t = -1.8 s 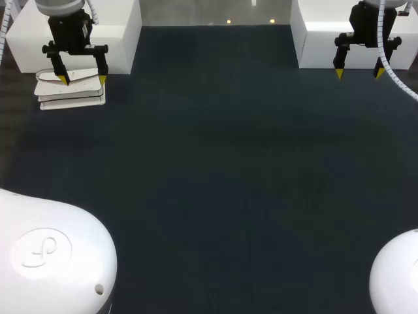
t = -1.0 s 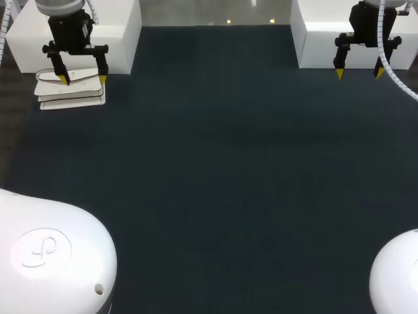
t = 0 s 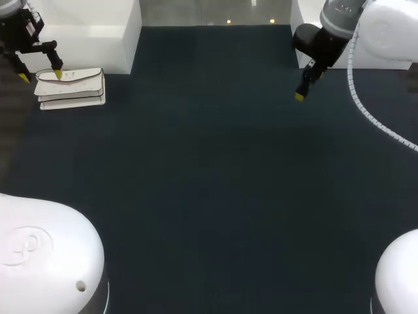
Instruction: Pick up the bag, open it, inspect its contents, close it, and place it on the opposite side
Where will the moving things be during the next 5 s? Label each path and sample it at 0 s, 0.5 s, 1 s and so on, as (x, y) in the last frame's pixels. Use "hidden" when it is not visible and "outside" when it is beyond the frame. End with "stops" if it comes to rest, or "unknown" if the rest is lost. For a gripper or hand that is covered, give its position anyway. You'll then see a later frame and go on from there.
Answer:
white flap handbag: (71, 88) (71, 88) (71, 88) (71, 88) (71, 88) (71, 88) (71, 88) (71, 88) (72, 89) (80, 91) (87, 94)
robot's left gripper: (43, 75) (32, 73) (32, 70) (31, 70) (28, 73) (28, 79) (33, 82) (37, 82) (39, 83) (44, 85) (60, 91)
robot's right gripper: (309, 85) (289, 98) (278, 104) (269, 105) (266, 108) stops

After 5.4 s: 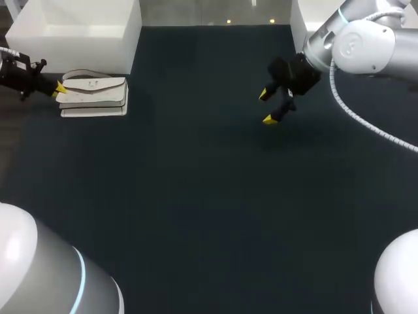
white flap handbag: (93, 96) (112, 101) (131, 105) (153, 108) (174, 110) (191, 108) (200, 109) (207, 109) (212, 110) stops
robot's left gripper: (61, 91) (73, 92) (96, 96) (121, 101) (141, 104) (158, 105) (166, 105) (175, 105) (180, 103) (173, 103) (179, 102)

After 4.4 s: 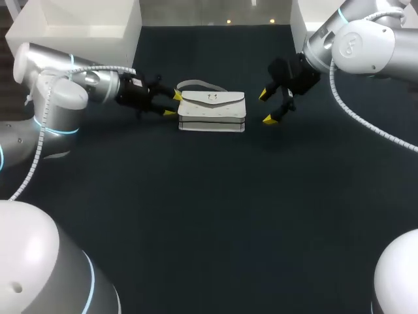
robot's left gripper: (174, 103) (178, 102) (182, 104) (187, 105) (183, 104) (178, 102) (158, 87) (149, 78) (154, 69) (154, 69) (163, 63)
robot's right gripper: (266, 108) (266, 108) (266, 108) (266, 108) (266, 108) (266, 108) (261, 98) (256, 96) (254, 99) (254, 102) (238, 111)

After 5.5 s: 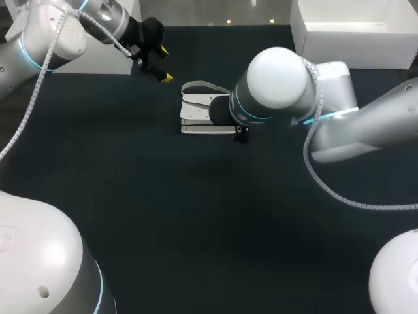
robot's left gripper: (166, 64) (175, 73) (177, 78) (177, 80) (180, 80) (188, 93) (195, 99) (200, 100) (202, 101) (202, 84) (202, 78)

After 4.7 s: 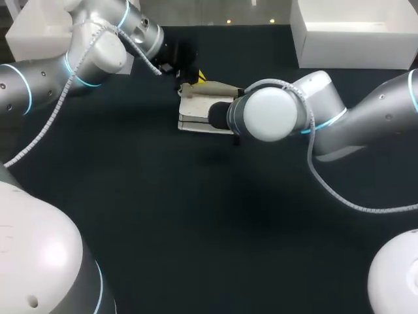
white flap handbag: (212, 109) (213, 110) (213, 110) (213, 109) (213, 108) (213, 106) (214, 100) (210, 93) stops
robot's left gripper: (201, 79) (201, 80) (201, 86) (203, 87) (202, 87) (202, 85) (201, 74) (197, 64) (194, 61) stops
robot's right gripper: (234, 116) (234, 116) (234, 116) (234, 116) (234, 116) (234, 115) (232, 99) (234, 90) (231, 78) (229, 74) (226, 82)

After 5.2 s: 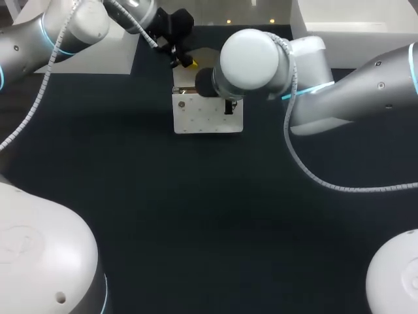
white flap handbag: (208, 93) (209, 92) (209, 93) (208, 93) (208, 93) (208, 93) (208, 94) (209, 93) (207, 98) (208, 100) (210, 103)
robot's left gripper: (194, 62) (193, 62) (192, 63) (191, 65) (192, 66) (193, 66) (193, 65) (192, 65) (192, 69) (194, 71) (197, 77)
robot's right gripper: (225, 87) (226, 90) (224, 92) (224, 98) (226, 101) (225, 100) (225, 99) (224, 95) (224, 88) (224, 92) (223, 105)

